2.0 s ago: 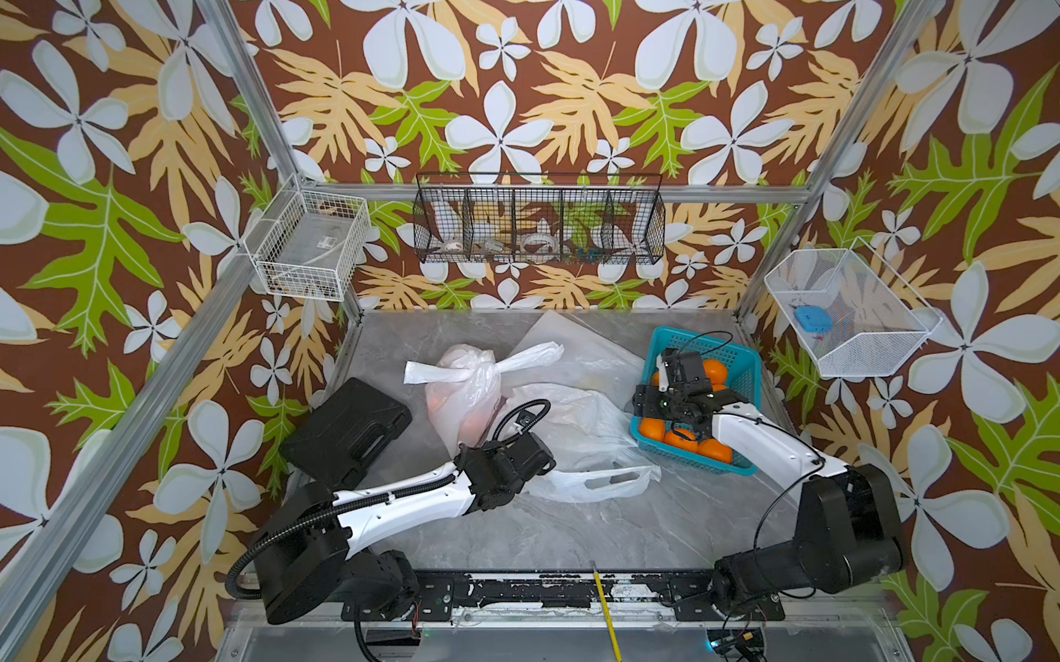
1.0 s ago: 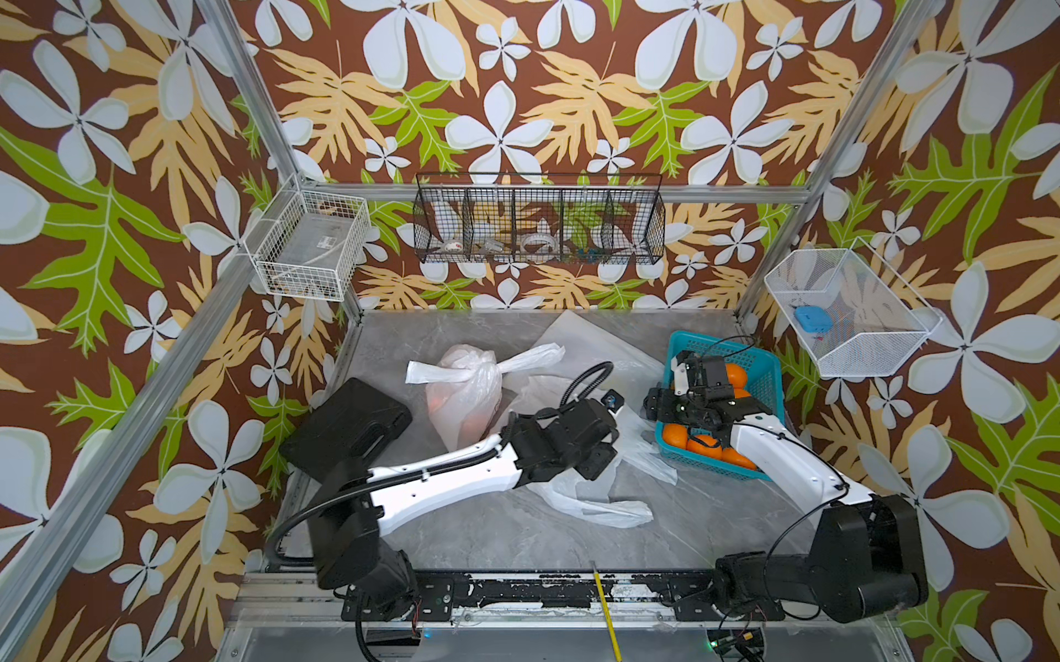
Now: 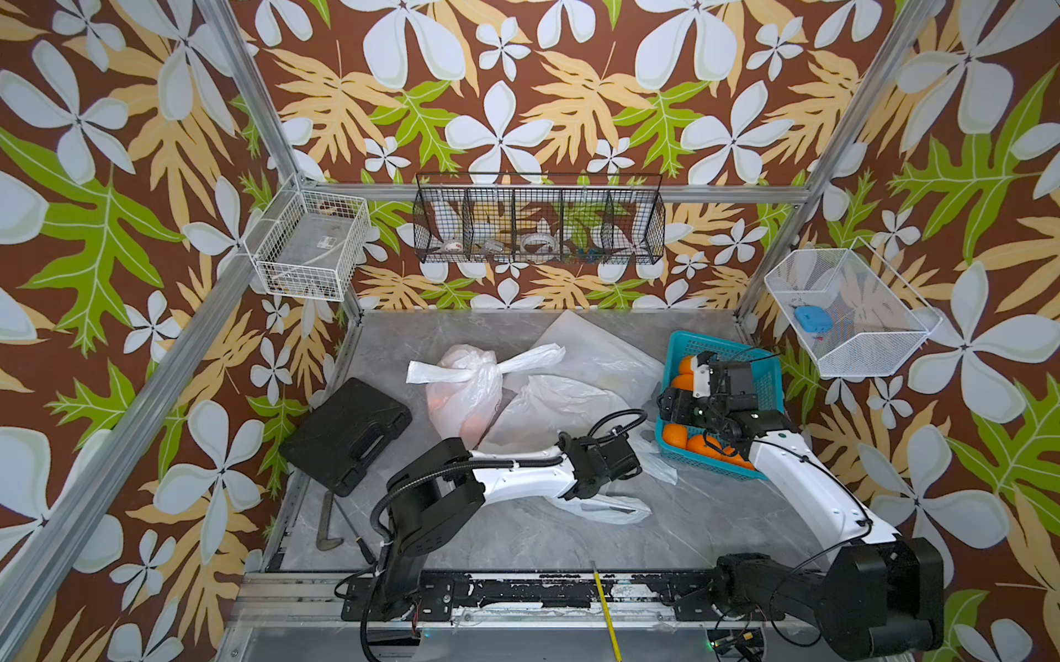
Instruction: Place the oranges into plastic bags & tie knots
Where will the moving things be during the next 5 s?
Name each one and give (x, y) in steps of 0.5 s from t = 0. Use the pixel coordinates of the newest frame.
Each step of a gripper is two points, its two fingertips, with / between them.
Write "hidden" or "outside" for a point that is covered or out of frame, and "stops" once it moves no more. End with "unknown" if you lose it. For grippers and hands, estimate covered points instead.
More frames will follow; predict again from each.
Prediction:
printed white plastic bag: (576, 444) (573, 434) (567, 429) (573, 417) (575, 415) (574, 417) stops
orange: (684, 386) (677, 387) (682, 391) (682, 391) (680, 390) (664, 383) (628, 384) (584, 433) (533, 468) stops
robot's left gripper: (576, 458)/(577, 460) (549, 416)/(551, 416) (542, 398)/(543, 399) (550, 396)/(551, 396) (553, 395)/(554, 394) (555, 396)/(556, 395) (560, 398)/(561, 398) (558, 392)/(559, 391) stops
robot's right gripper: (658, 400)/(693, 406) (647, 409)/(678, 415) (663, 386)/(698, 393) (672, 391)/(708, 401) (669, 387)/(692, 395) (659, 388)/(680, 392) (606, 378)/(623, 376) (609, 365)/(636, 361) (688, 370)/(728, 380) (674, 364)/(706, 378) (679, 364)/(698, 374)

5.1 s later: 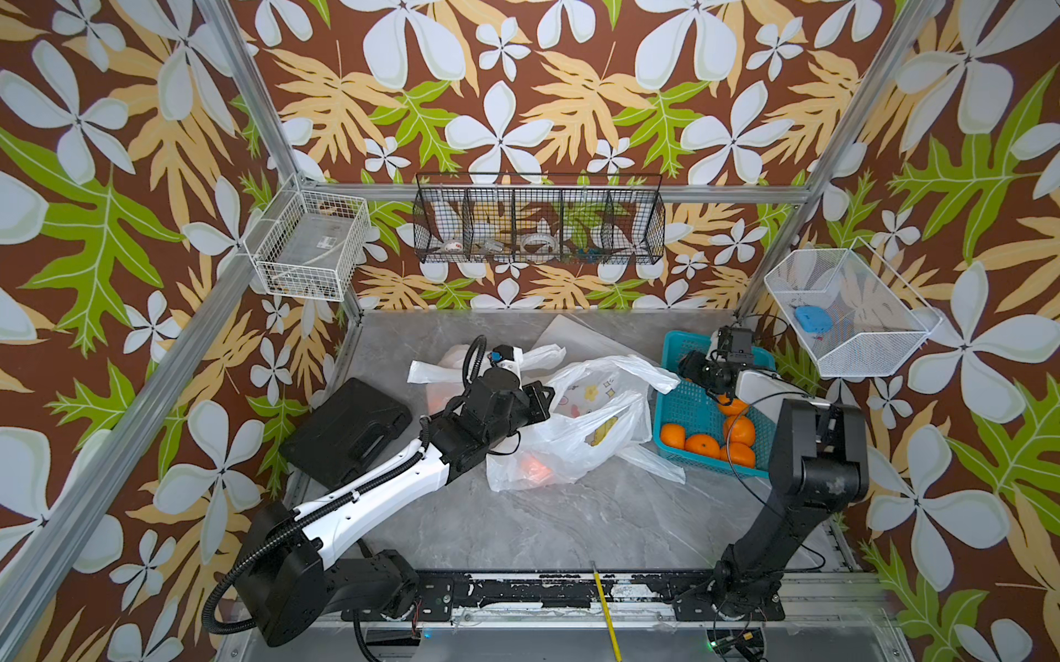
orange: (691, 369) (653, 395) (588, 430) (570, 417) (560, 410) stops
orange: (732, 402) (734, 405) (737, 399) (729, 402) (724, 401) (721, 395) (703, 396) (644, 397) (586, 398) (570, 419) (565, 424)
robot's left gripper: (552, 392)/(553, 391) (551, 394)/(552, 393) (551, 393)/(552, 392) (539, 390)/(541, 389) (541, 392)/(542, 391) (543, 393)/(544, 392) (544, 393)/(545, 392) (544, 392)/(546, 392) (542, 389)/(543, 389) (530, 385)/(531, 385) (532, 389)/(534, 388)
robot's right gripper: (681, 365)/(701, 375) (651, 404)/(669, 409) (612, 394)/(641, 397) (693, 419)/(732, 431) (708, 398)/(748, 407) (710, 399)/(736, 404) (689, 387)/(713, 391) (624, 418)/(642, 418) (602, 394)/(633, 392) (689, 414)/(729, 426) (714, 426)/(755, 436)

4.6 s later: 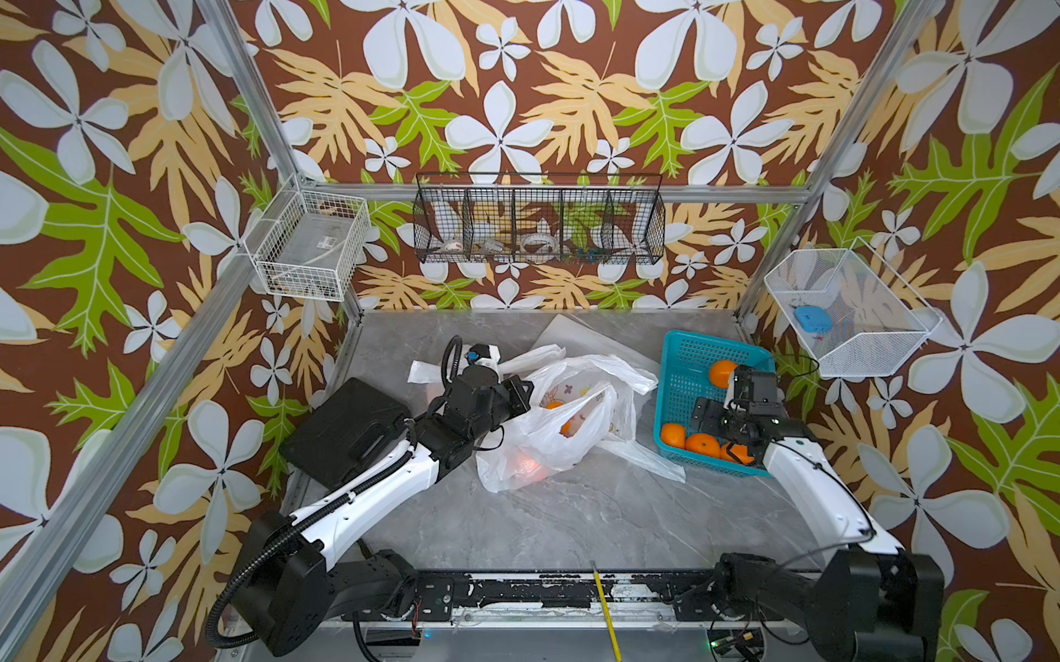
printed white plastic bag: (556, 424) (556, 424) (556, 424) (556, 424) (555, 424) (554, 424) (554, 424) (557, 425) (559, 425) (561, 425) (577, 415)
orange: (566, 424) (565, 424) (563, 424) (562, 427) (562, 430) (561, 432) (561, 432) hidden hidden hidden (571, 458)
orange: (734, 427) (722, 419) (710, 410) (659, 414) (599, 421) (575, 423) (574, 422) (574, 421) (573, 420) (573, 420) hidden
robot's left gripper: (531, 386)/(532, 385) (533, 389)/(534, 388) (533, 390)/(535, 389) (534, 390)/(535, 389) (534, 390)/(536, 389) (534, 388)/(535, 388) (536, 388)/(537, 388) (521, 372)/(541, 373) (587, 414)/(621, 454) (613, 415)/(637, 442) (560, 369)/(562, 371)
robot's right gripper: (695, 413)/(737, 425) (718, 428)/(755, 438) (715, 414)/(735, 420) (630, 422)/(645, 423) (607, 402)/(636, 400) (642, 392)/(670, 393) (636, 395)/(644, 397) (642, 386)/(643, 386) (643, 379)/(643, 379) (643, 378)/(644, 378) (660, 340)/(661, 340)

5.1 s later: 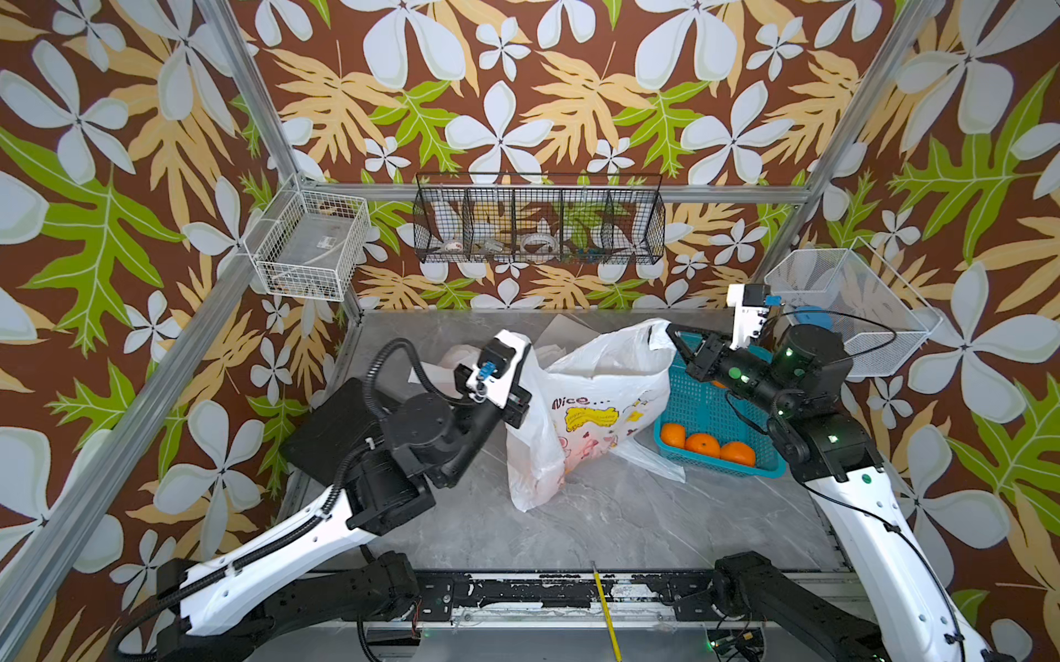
printed white plastic bag: (581, 412) (563, 430) (551, 440) (550, 440) (547, 440) (551, 439) (552, 439) (549, 442) (545, 448) (543, 454) (541, 461)
orange: (540, 480) (530, 488) (523, 493) (523, 493) (523, 493) (523, 492) (523, 492) (523, 493) (523, 495) stops
orange: (571, 458) (559, 481) (552, 495) (552, 495) (550, 495) (553, 493) (553, 493) (553, 495) (551, 499) stops
robot's left gripper: (531, 347)/(534, 349) (512, 347)/(514, 348) (507, 347)/(508, 348) (505, 347)/(506, 348) (496, 345)/(503, 348) (471, 369)/(505, 395) (488, 368)/(519, 389) (517, 367)/(518, 368) (519, 387)/(520, 388) (528, 400)/(529, 402) (534, 407)/(535, 409)
robot's right gripper: (668, 328)/(668, 328) (689, 319)/(714, 320) (657, 400)/(683, 376) (626, 400)/(641, 374) (609, 383)/(613, 372) (616, 375)/(616, 374) (614, 378)/(614, 377) (615, 376)/(615, 375) (571, 395)/(571, 394) (546, 414)/(546, 413) (549, 417)/(551, 397)

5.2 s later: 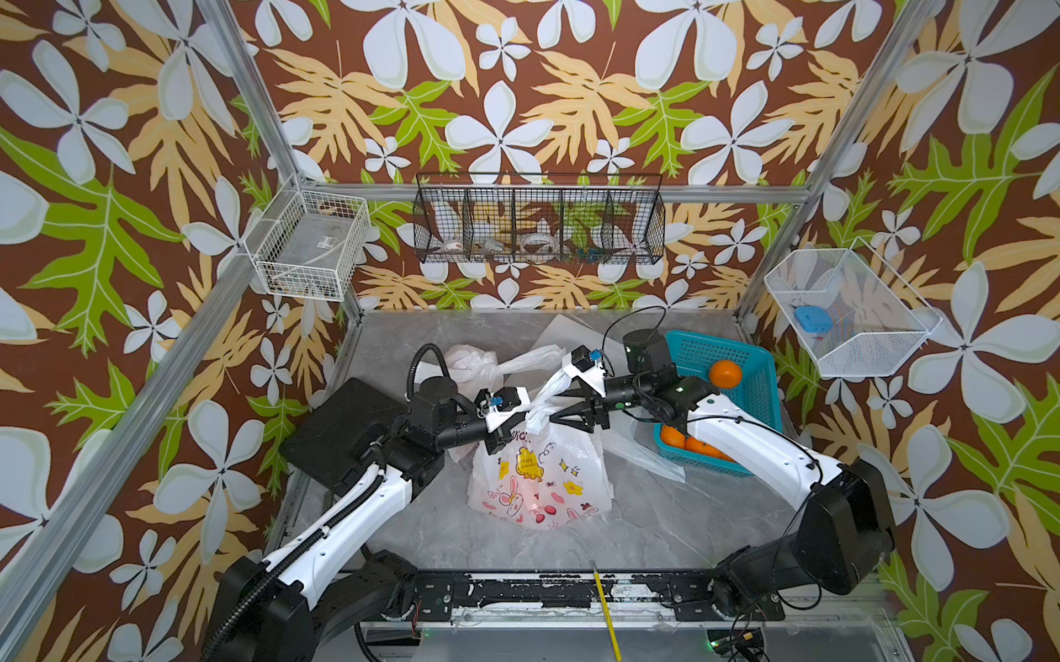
robot's left gripper: (536, 411)/(537, 412) (541, 411)/(541, 413) (536, 404)/(543, 428) (543, 400)/(547, 414) (542, 403)/(543, 404) (538, 403)/(539, 404) (531, 388)/(532, 390) (532, 392)/(532, 393) stops
robot's right gripper: (549, 419)/(549, 394) (542, 411)/(541, 394) (544, 404)/(544, 402) (545, 403)/(545, 402) (563, 404)/(566, 375) (561, 381)/(560, 376) (556, 434)/(556, 432) (580, 361)/(584, 342) (545, 402)/(546, 379) (533, 415)/(534, 399) (526, 411)/(526, 408)

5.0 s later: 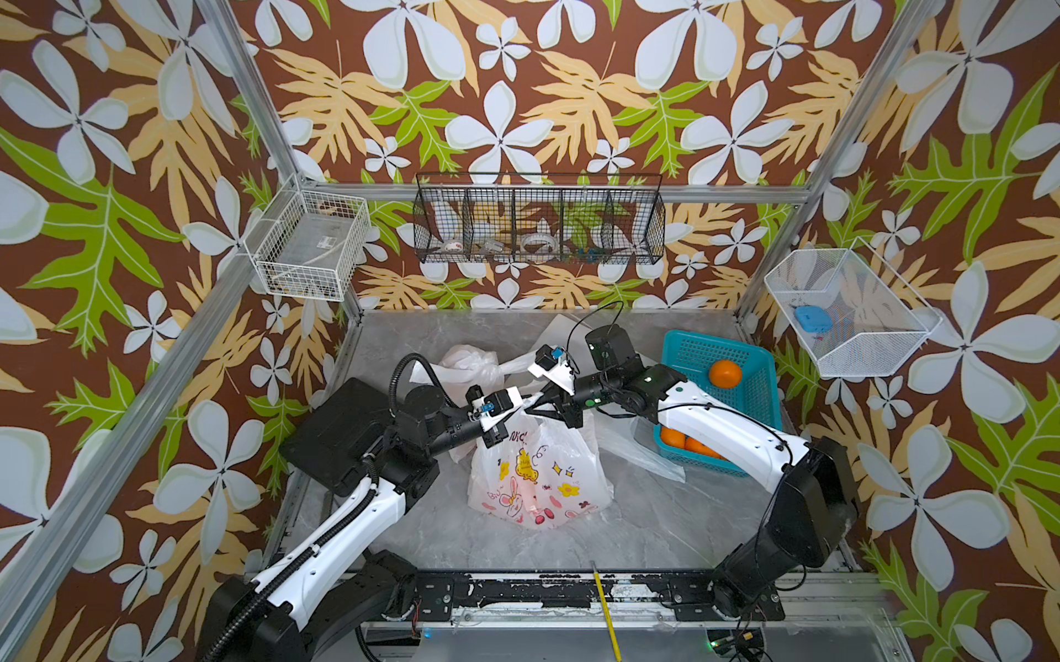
robot's left gripper: (531, 397)/(531, 399) (528, 397)/(528, 398) (527, 396)/(528, 398) (540, 411)/(541, 413) (545, 418)/(547, 421) (502, 411)/(527, 441) (502, 387)/(511, 389) (519, 396)/(524, 395) stops
robot's right gripper: (526, 411)/(526, 408) (529, 397)/(529, 396) (535, 389)/(535, 388) (522, 397)/(523, 396) (527, 398)/(527, 398) (532, 390)/(532, 389) (528, 394)/(528, 393) stops

